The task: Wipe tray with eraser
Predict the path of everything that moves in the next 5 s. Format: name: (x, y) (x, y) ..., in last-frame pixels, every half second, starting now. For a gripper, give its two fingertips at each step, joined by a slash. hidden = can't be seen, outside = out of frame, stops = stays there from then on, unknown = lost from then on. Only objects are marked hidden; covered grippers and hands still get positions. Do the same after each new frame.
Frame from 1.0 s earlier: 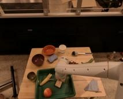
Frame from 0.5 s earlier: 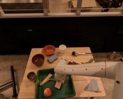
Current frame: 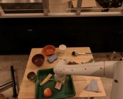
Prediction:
wooden eraser: (59, 85) (62, 83) (61, 81) (59, 82) (57, 84) (60, 84) (62, 81) (59, 82) (57, 82) (58, 83) (59, 81)
robot's right gripper: (59, 82)/(58, 81) (63, 80)/(61, 79) (62, 78)/(60, 77) (59, 78)/(57, 78) (57, 81)/(56, 80) (60, 81)/(59, 81) (62, 78)/(61, 78) (59, 77)/(58, 76) (57, 79)/(56, 78) (58, 82)/(57, 81) (62, 81)/(61, 80)

